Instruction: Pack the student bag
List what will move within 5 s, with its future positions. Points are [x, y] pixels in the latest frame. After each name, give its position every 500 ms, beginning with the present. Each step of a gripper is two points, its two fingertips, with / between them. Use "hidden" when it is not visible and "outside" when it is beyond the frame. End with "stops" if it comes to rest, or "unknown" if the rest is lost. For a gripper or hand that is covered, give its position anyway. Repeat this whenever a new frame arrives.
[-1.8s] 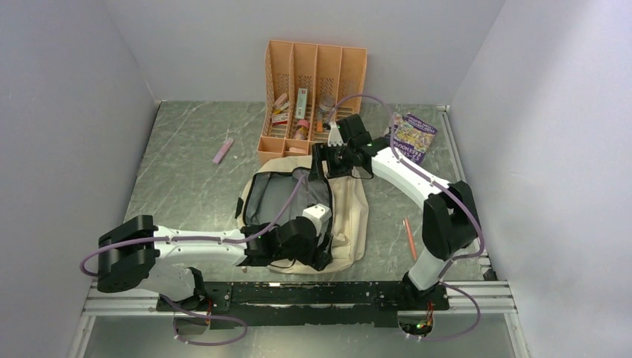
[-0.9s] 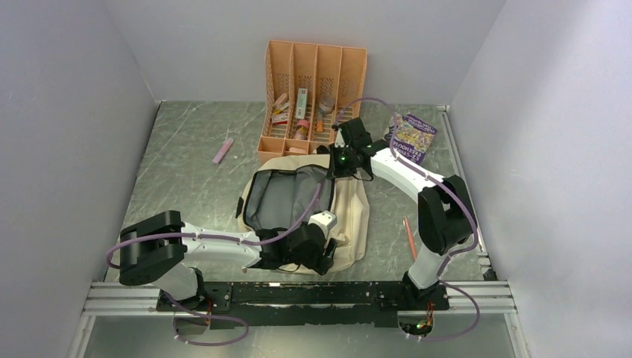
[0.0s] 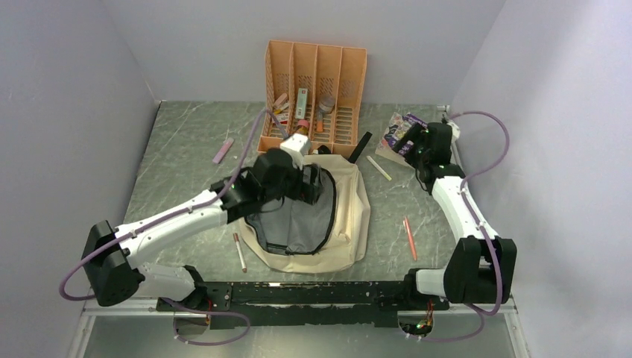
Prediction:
purple book: [411, 137] [411, 137] [411, 137] [412, 137] [415, 135] [415, 133] [380, 128] [333, 142] [310, 165] [311, 180] [308, 180]
robot's left gripper: [299, 179]/[324, 189] [293, 148]/[319, 157] [292, 151]/[315, 162] [294, 156]/[316, 167] [293, 155]/[316, 166] [287, 147]/[310, 158] [276, 125]/[301, 140] [252, 121]/[278, 147] [270, 140]/[287, 171] [287, 163]/[296, 187] [291, 182]/[293, 187]
robot's right gripper: [396, 144]/[416, 159] [414, 159]/[425, 179] [414, 153]/[419, 170] [412, 148]/[413, 159] [411, 151]/[412, 154] [419, 144]/[421, 147] [402, 142]/[405, 144] [348, 157]/[350, 153] [331, 176]/[330, 170] [330, 183]/[329, 178] [330, 182]/[329, 177]

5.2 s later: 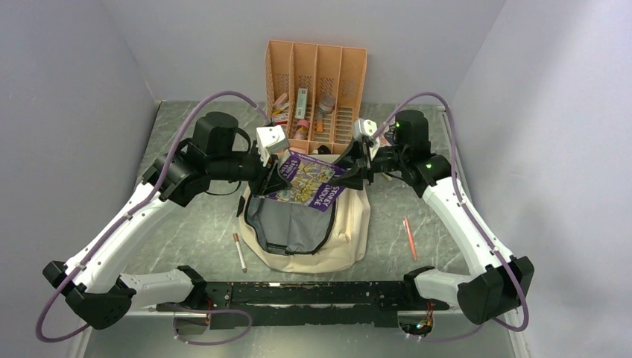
purple book: [307, 180] [275, 160] [227, 144] [217, 145] [213, 148] [223, 158] [243, 172] [264, 185] [283, 197] [289, 194] [294, 193]
robot's left gripper: [289, 179]/[291, 184] [259, 162]/[264, 164] [217, 157]/[223, 156] [205, 164]/[211, 163] [201, 166]/[208, 166] [213, 173]/[220, 172] [249, 196]/[254, 196] [272, 199]/[277, 199] [286, 205]/[289, 205] [301, 205]/[304, 204] [303, 201]/[313, 199]
robot's right gripper: [328, 182]/[327, 170] [331, 152]/[342, 141] [297, 166]/[313, 164] [285, 199]/[310, 191] [294, 205]/[316, 197] [303, 199]/[306, 198] [310, 188]/[310, 188] [304, 182]/[304, 182] stops

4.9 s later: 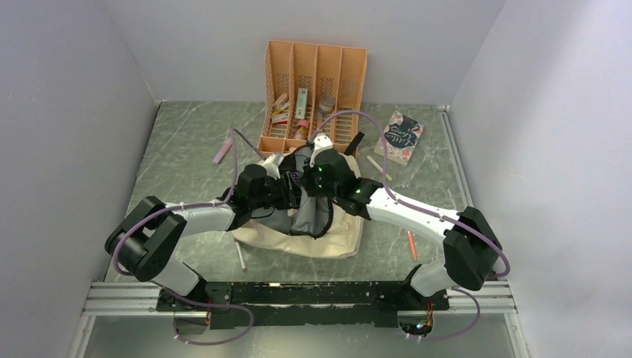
navy and pink floral book: [399, 137] [399, 137] [399, 137] [399, 137] [399, 137] [399, 137] [399, 138] [399, 138] [399, 140] [400, 149] [401, 151]
robot's left gripper: [304, 200]/[312, 199] [293, 200]/[312, 199] [274, 196]/[297, 197] [250, 184]/[276, 185] [258, 154]/[285, 159] [262, 156]/[288, 163] stops
robot's right gripper: [301, 180]/[301, 180] [304, 178]/[304, 178] [304, 179]/[304, 179] [297, 177]/[310, 173] [366, 139]/[389, 146] [401, 149]/[422, 164] [386, 135]/[407, 144] [377, 132]/[393, 135] [384, 138]/[384, 138] [389, 160]/[389, 160] [390, 151]/[403, 153]

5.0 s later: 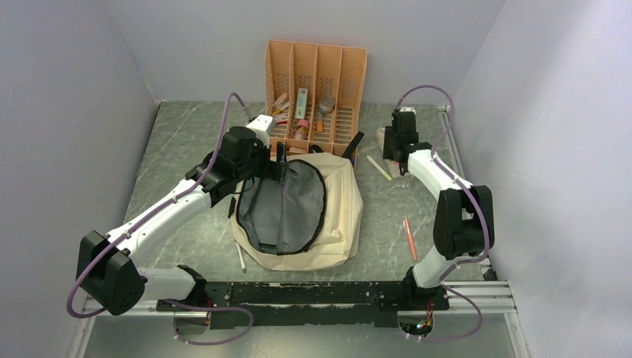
navy and pink floral book: [401, 151] [402, 151] [402, 151] [402, 151] [401, 156] [403, 178] [397, 195] [395, 200] [393, 201] [387, 202] [386, 201]
pale yellow pen: [379, 167] [379, 167] [379, 167] [379, 167] [379, 167] [376, 169] [368, 173] [363, 176] hidden hidden hidden
robot's left gripper: [264, 159]/[288, 166] [274, 154]/[297, 160] [297, 155]/[318, 161] [293, 158]/[314, 165] [292, 160]/[313, 167] [300, 170]/[320, 179] [317, 184]/[336, 194] [351, 189]/[373, 198] [373, 201]/[396, 208] [365, 203]/[388, 208] [368, 204]/[386, 207]
robot's right gripper: [390, 152]/[399, 153] [414, 149]/[432, 159] [398, 134]/[415, 141] [392, 122]/[411, 128] [393, 129]/[411, 134] [399, 151]/[417, 159] [391, 166]/[407, 179] [401, 183]/[419, 198] [397, 195]/[413, 209] [395, 202]/[407, 214] [399, 204]/[405, 210]

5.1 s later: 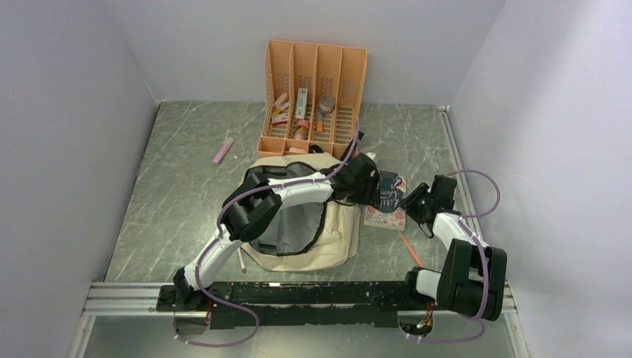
beige backpack with grey lining: [297, 212] [297, 212] [297, 212] [297, 212] [297, 212] [297, 212] [297, 212] [297, 212] [296, 212] [287, 217] [285, 218]
navy and pink floral book: [386, 201] [388, 200] [389, 200] [389, 198] [389, 198] [389, 198] [389, 197] [389, 196] [392, 194] [413, 185] [363, 142]
robot's left gripper: [368, 204]/[382, 206] [374, 200]/[374, 201] [375, 199]/[375, 199] [375, 196]/[376, 196] [375, 196]/[375, 196] [373, 196]/[374, 196] [372, 196]/[372, 196] [372, 197]/[372, 197] [371, 197]/[372, 198] [354, 193]/[371, 198] [314, 148]/[335, 160]
robot's right gripper: [399, 203]/[405, 210] [396, 200]/[411, 215] [398, 196]/[408, 211] [398, 195]/[406, 207] [398, 197]/[408, 214] [401, 201]/[412, 219] [395, 197]/[404, 214] [392, 196]/[401, 211] [392, 204]/[394, 208] [413, 190]/[416, 194] [367, 150]/[371, 151]

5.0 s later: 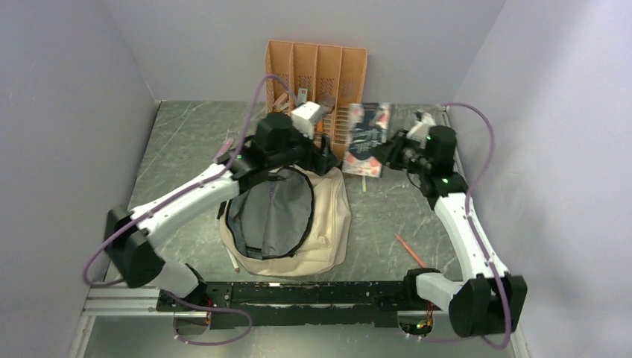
beige backpack with grey lining: [285, 218] [285, 218] [285, 218] [285, 218] [285, 218] [285, 218] [285, 218] [286, 218] [288, 216] [292, 211] [293, 207]
navy and pink floral book: [366, 139] [304, 178] [300, 193] [295, 196] [281, 187] [228, 162] hidden [199, 191] [219, 194] [255, 191] [269, 192]
robot's left gripper: [319, 150]/[339, 161] [255, 140]/[279, 159] [263, 159]/[280, 185] [290, 189]/[291, 194] [278, 181]/[281, 186] [220, 158]/[227, 158] [187, 167]/[194, 166] [183, 175]/[191, 174] [212, 187]/[219, 186] [246, 186]/[252, 185] [256, 189]/[262, 187]
robot's right gripper: [372, 150]/[376, 151] [305, 182]/[308, 178] [312, 201]/[312, 196] [314, 201]/[313, 195] [318, 199]/[323, 175] [307, 170]/[327, 160] [262, 198]/[287, 190] [267, 210]/[289, 203] [288, 202]/[288, 202] [295, 189]/[295, 189] [295, 184]/[295, 184]

